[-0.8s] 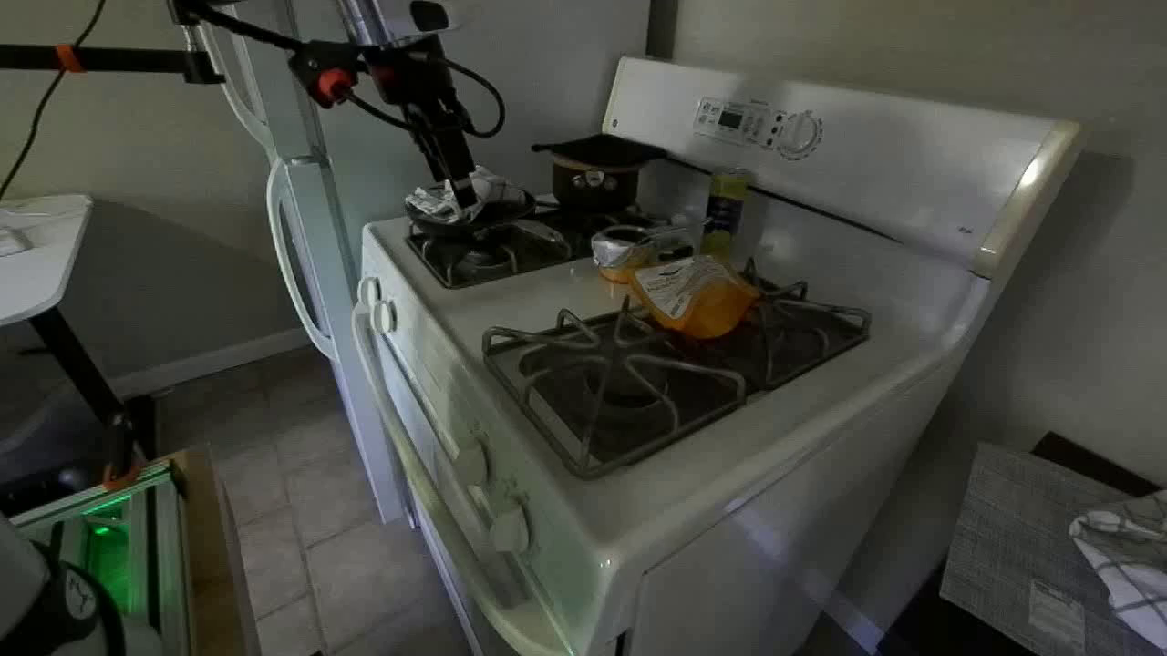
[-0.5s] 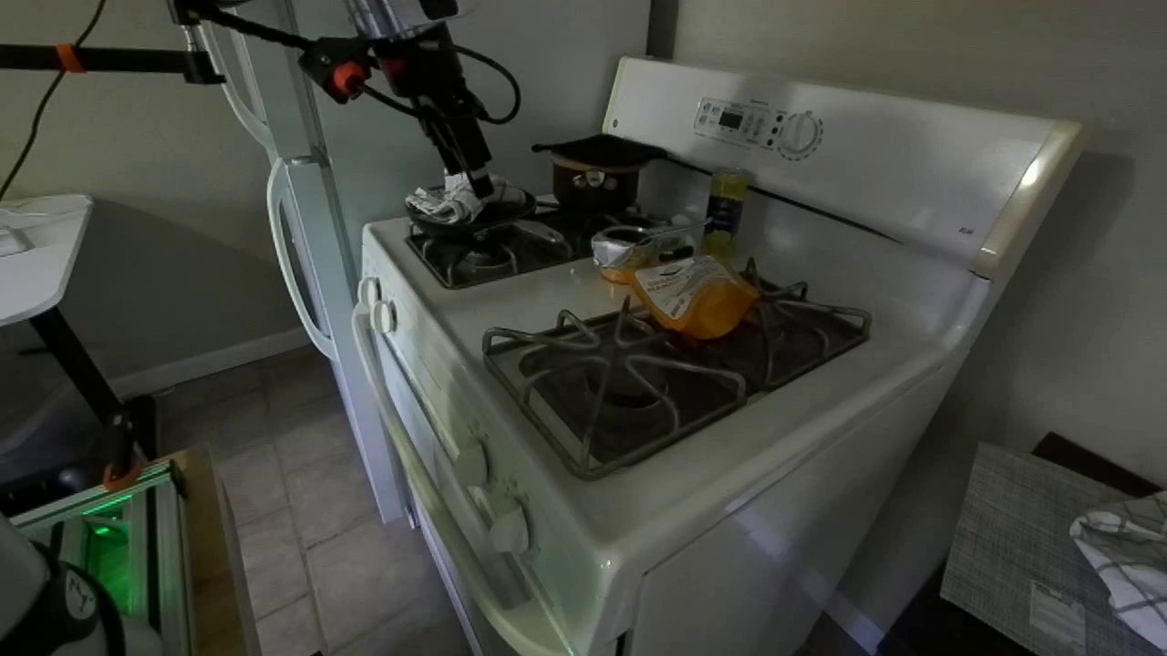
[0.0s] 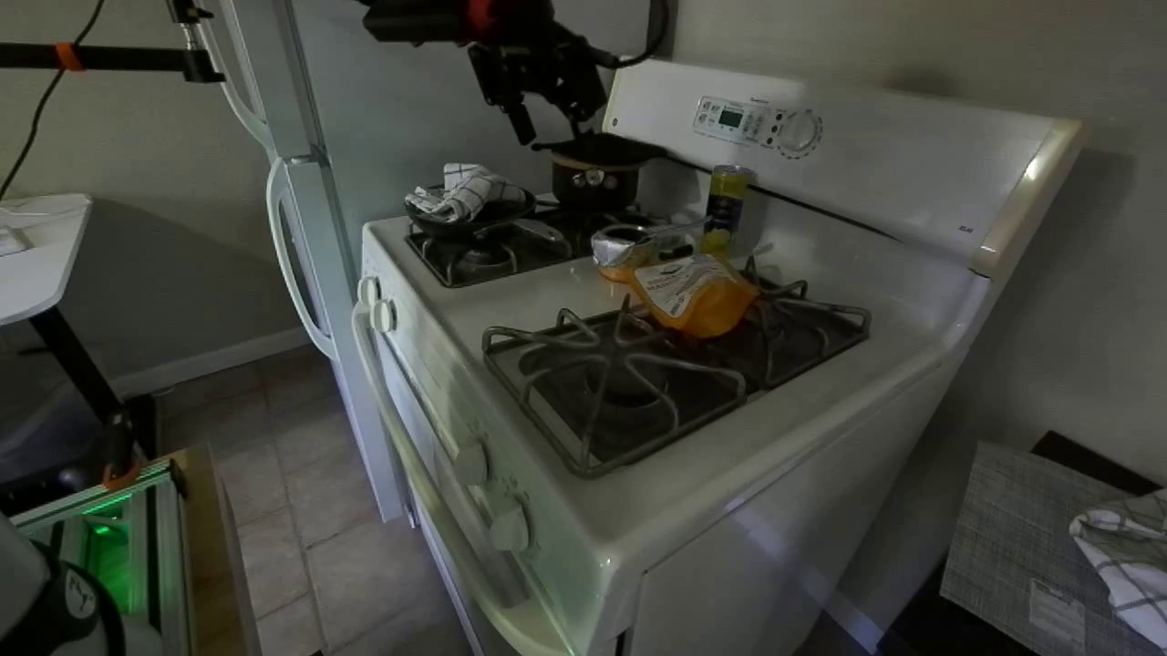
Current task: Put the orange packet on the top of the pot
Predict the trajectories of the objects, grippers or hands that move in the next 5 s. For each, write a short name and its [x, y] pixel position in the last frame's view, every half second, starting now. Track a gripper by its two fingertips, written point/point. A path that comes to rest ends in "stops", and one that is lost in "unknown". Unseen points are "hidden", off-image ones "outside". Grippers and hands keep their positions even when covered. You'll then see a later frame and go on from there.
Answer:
orange packet: [695, 297] [695, 297] [695, 297] [695, 297] [695, 297] [695, 297] [691, 298] [692, 290] [736, 242] [747, 145] [624, 100]
gripper: [590, 153]/[533, 144] [754, 182]/[666, 181] [826, 197]/[740, 202] [789, 210]/[710, 198] [786, 266]/[715, 241] [738, 281]/[679, 255] [735, 292]/[689, 270] [709, 294]/[696, 287] [750, 235]/[748, 234] [759, 131]/[756, 130] [629, 79]/[627, 78]

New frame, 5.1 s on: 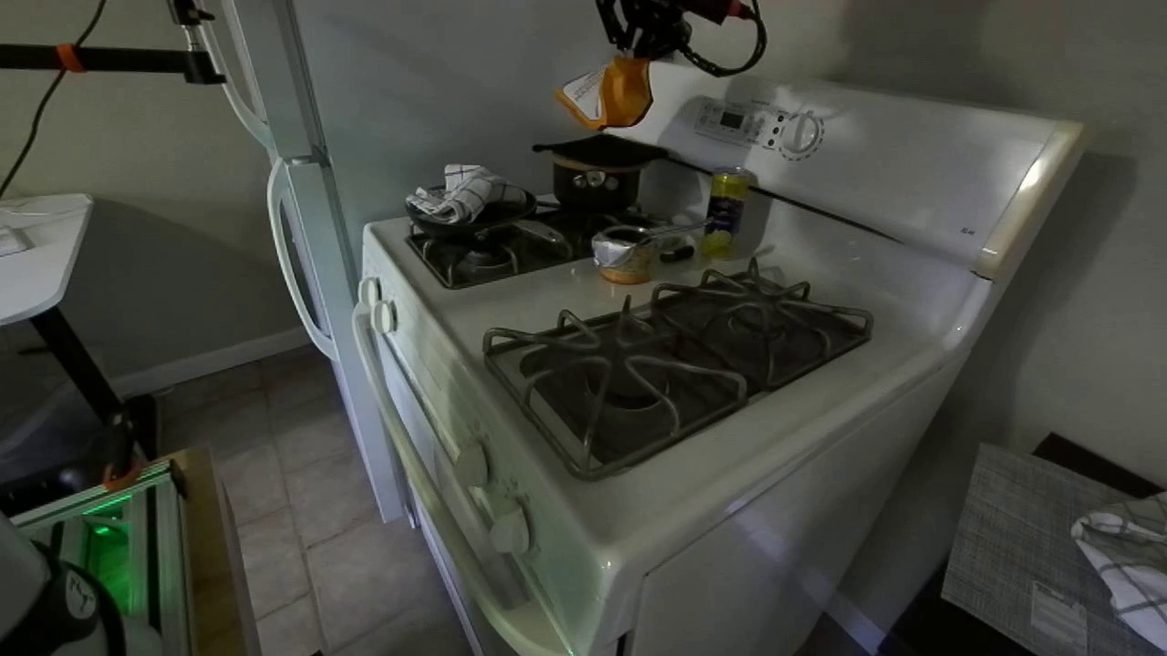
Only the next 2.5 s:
orange packet: [607, 95] [608, 97] [574, 108] [580, 118] [585, 128] [589, 135]
gripper: [625, 79]/[623, 78] [628, 85]/[626, 84] [599, 105]/[598, 104] [612, 123]/[612, 122] [610, 132]/[609, 131] [650, 135]/[629, 121]

